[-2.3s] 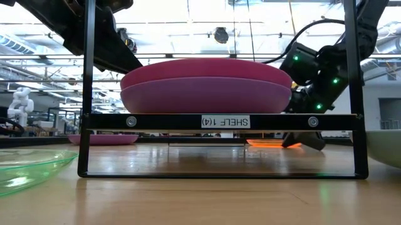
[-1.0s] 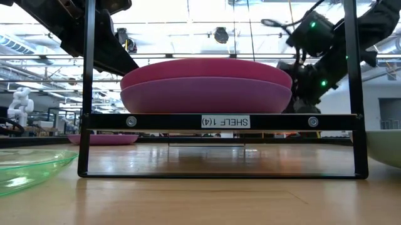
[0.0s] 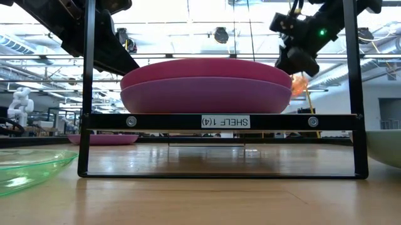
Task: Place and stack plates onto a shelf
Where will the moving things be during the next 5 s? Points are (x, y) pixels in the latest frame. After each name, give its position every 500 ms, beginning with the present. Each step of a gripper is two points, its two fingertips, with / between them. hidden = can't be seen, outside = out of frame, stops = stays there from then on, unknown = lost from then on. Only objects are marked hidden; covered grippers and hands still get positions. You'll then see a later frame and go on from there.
translucent orange plate: (280, 86) (266, 81) (251, 76) (237, 71) hidden hidden hidden hidden hidden hidden hidden
robot's left gripper: (142, 76)/(141, 73) (143, 76)/(141, 73) (143, 76)/(141, 73) (144, 74)/(143, 71) (143, 75)/(142, 72) (144, 74)/(143, 70) (144, 74)/(143, 71) (142, 88)/(141, 87) (144, 74)/(145, 72) (134, 96)/(135, 96) (112, 116)/(114, 117)
robot's right gripper: (270, 78)/(270, 78) (263, 61)/(263, 61) (250, 48)/(250, 48) (229, 56)/(229, 56) (214, 83)/(214, 83) (212, 87)/(212, 87) (211, 86)/(211, 85) (223, 53)/(223, 55) (253, 29)/(252, 33) (264, 33)/(262, 37) (268, 39)/(266, 43)

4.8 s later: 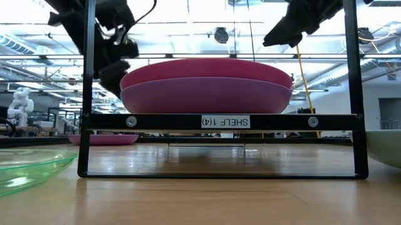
purple plate: (103, 139) (103, 139) (103, 139) (103, 139) (102, 138) (101, 136) (103, 129) (120, 103) (139, 71) (158, 39) (174, 21)
robot's left gripper: (127, 102)/(129, 103) (105, 125)/(107, 127) (105, 123)/(110, 126) (106, 123)/(112, 129) (105, 130)/(111, 138) (105, 139)/(107, 143) (113, 134)/(113, 135) (126, 107)/(126, 107) (139, 67)/(139, 68) (140, 35)/(139, 35) (109, 16)/(106, 17)
robot's right gripper: (266, 37)/(264, 41) (268, 37)/(266, 42) (267, 36)/(265, 40) (267, 36)/(265, 40) (267, 37)/(265, 41) (267, 37)/(265, 41) (267, 37)/(265, 41) (267, 37)/(265, 41) (269, 41)/(267, 44) (272, 45)/(270, 48) (272, 44)/(270, 48)

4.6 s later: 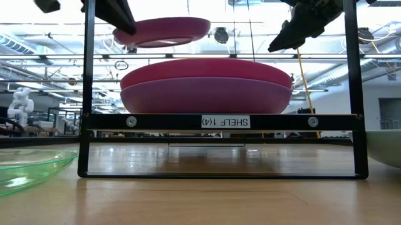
purple plate: (162, 32) (177, 18) (191, 16) (202, 33) (213, 49) (213, 61) (214, 70) stops
robot's left gripper: (136, 32)/(135, 33) (105, 6)/(102, 8) (128, 34)/(125, 35) (131, 50)/(127, 52) (137, 56)/(133, 57) (140, 62)/(135, 62) (151, 53)/(132, 54) (154, 57)/(137, 57) (153, 44)/(139, 43) (98, 32)/(82, 25) (69, 39)/(48, 31)
robot's right gripper: (272, 44)/(270, 48) (271, 43)/(269, 46) (271, 43)/(269, 46) (271, 43)/(269, 46) (271, 43)/(269, 46) (271, 43)/(269, 47) (272, 44)/(269, 47) (273, 46)/(271, 50) (291, 30)/(286, 37) (299, 27)/(294, 35) (308, 24)/(302, 34)

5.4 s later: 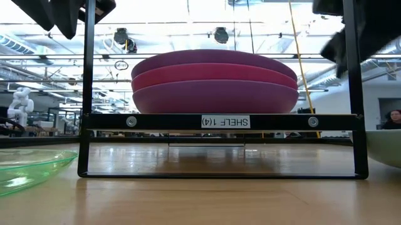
pale green plate: (399, 149) (399, 149) (399, 146) (394, 122) (384, 75) (346, 33) (292, 11) (254, 15) (227, 32) (224, 42) (221, 51)
robot's left gripper: (71, 37)/(50, 29) (77, 29)/(57, 19) (78, 28)/(57, 19) (78, 28)/(57, 18) (83, 21)/(62, 11) (88, 20)/(68, 11) stops
robot's right gripper: (341, 61)/(333, 69) (398, 105)/(376, 111) outside/(400, 145) outside (398, 84)/(398, 84) (344, 44)/(344, 44) (302, 28)/(302, 28) (263, 34)/(263, 34) (242, 60)/(243, 60) (240, 74)/(240, 74) (239, 80)/(240, 80)

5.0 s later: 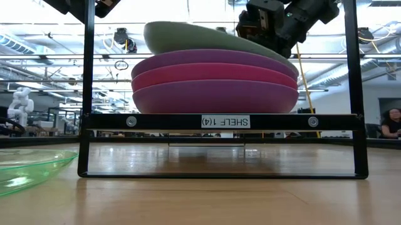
pale green plate: (221, 51) (218, 56) (217, 61) stops
robot's left gripper: (88, 21)/(68, 11) (88, 21)/(68, 11) (88, 21)/(68, 11) (59, 47)/(36, 37) (15, 116)/outside (1, 148)/outside outside (1, 148)/outside outside outside outside
robot's right gripper: (239, 80)/(240, 80) (240, 79)/(240, 80) (234, 57)/(236, 66) (252, 3)/(249, 17) outside/(257, 10) stops

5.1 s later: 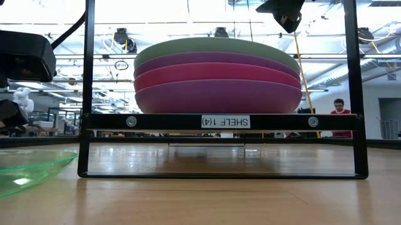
translucent green plate: (13, 171) (9, 170) (4, 157) (20, 95) (71, 48) (125, 25) (152, 21) hidden hidden hidden hidden
robot's left gripper: outside outside outside (17, 95)/(17, 95) (73, 67)/(73, 66) (124, 37)/(124, 36) (142, 31)/(142, 31) (168, 51)/(168, 51) (180, 75)/(180, 75) (180, 86)/(180, 86) (177, 88)/(177, 88)
robot's right gripper: outside/(257, 11) outside/(257, 10) outside/(257, 11) outside/(257, 11) outside/(258, 10) outside/(258, 10) outside/(258, 11) (265, 8)/(262, 13) (274, 11)/(274, 11) stops

